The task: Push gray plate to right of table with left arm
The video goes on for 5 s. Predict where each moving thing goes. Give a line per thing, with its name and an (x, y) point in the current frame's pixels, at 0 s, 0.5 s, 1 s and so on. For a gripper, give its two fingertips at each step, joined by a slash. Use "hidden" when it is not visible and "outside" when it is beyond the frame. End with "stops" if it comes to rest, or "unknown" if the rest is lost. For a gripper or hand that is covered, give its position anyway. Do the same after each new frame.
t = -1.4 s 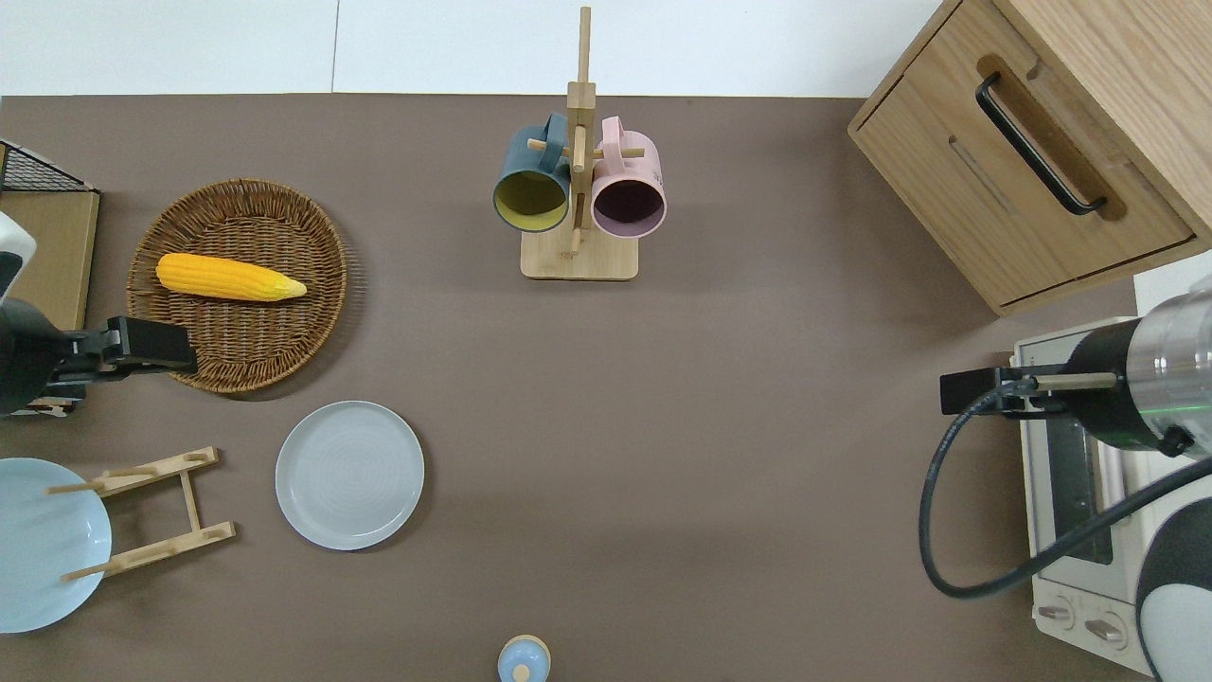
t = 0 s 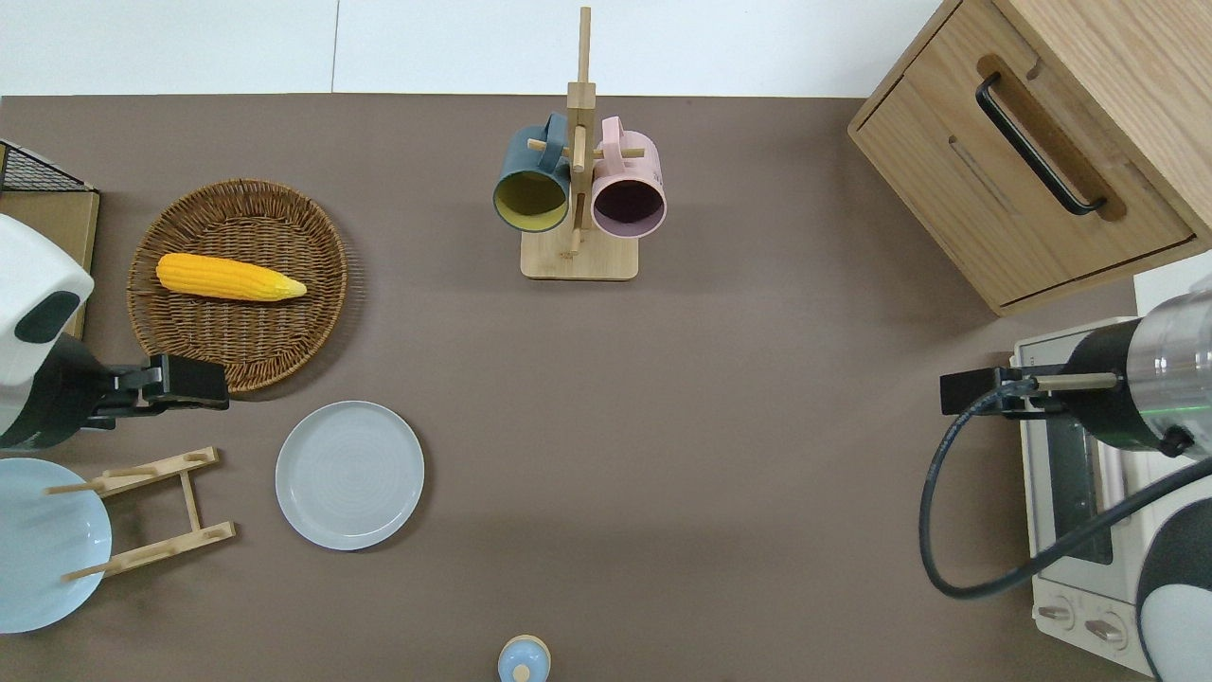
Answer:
gray plate: (350, 475) (350, 475) (350, 475) (350, 475) (350, 475) (350, 475) (350, 475) (347, 473) (359, 467) (398, 465) (453, 466)
robot's left gripper: (222, 398)/(117, 418) (242, 414)/(142, 433) (274, 439)/(188, 458) (302, 487)/(224, 506) (291, 492)/(221, 509) (299, 494)/(236, 508) (303, 491)/(249, 503) (289, 493)/(283, 495) (293, 491)/(291, 492) (336, 487)/(333, 488) (397, 492)/(394, 493)

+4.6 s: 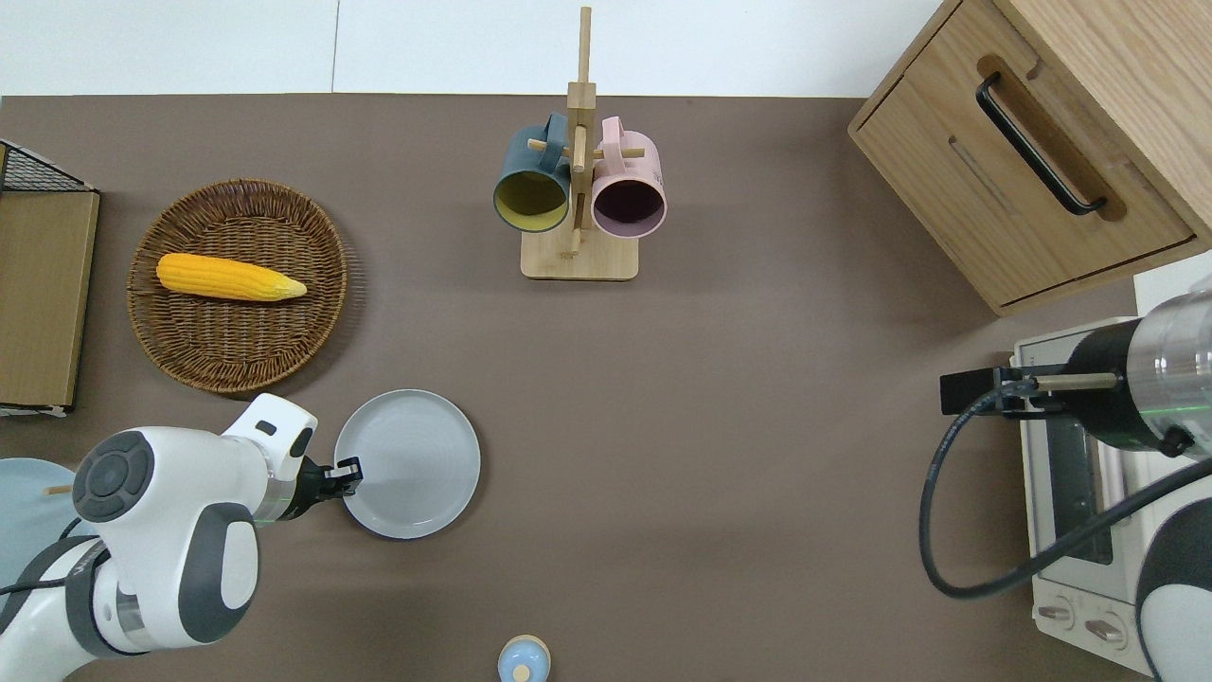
gray plate: (407, 464) (464, 466) (528, 466) (591, 470) (654, 475) (705, 482) stops
robot's left gripper: (349, 488)/(346, 489) (406, 492)/(404, 493) (470, 494)/(468, 495) (534, 502)/(532, 503) (591, 501)/(589, 502) (645, 507)/(643, 508) (666, 509)/(637, 520) (670, 494)/(610, 521) (590, 470)/(523, 496) (495, 443)/(418, 472) (371, 441)/(284, 463)

